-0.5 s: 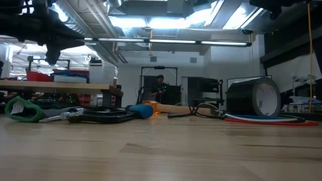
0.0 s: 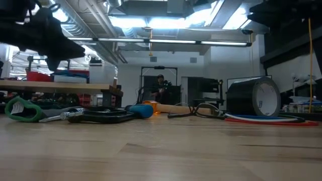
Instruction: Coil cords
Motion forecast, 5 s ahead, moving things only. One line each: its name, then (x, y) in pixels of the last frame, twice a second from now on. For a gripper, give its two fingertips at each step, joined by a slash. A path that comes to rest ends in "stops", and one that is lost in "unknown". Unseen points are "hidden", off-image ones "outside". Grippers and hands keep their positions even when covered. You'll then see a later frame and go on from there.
robot's left gripper: (84, 55)/(84, 52) (89, 50)/(89, 47) stops
robot's right gripper: (248, 11)/(246, 17) (244, 20)/(243, 27) (241, 36)/(240, 43) (242, 61)/(240, 66) (243, 75)/(243, 79) (243, 76)/(243, 80) (243, 72)/(243, 76) (253, 49)/(248, 55) (254, 45)/(249, 51) stops

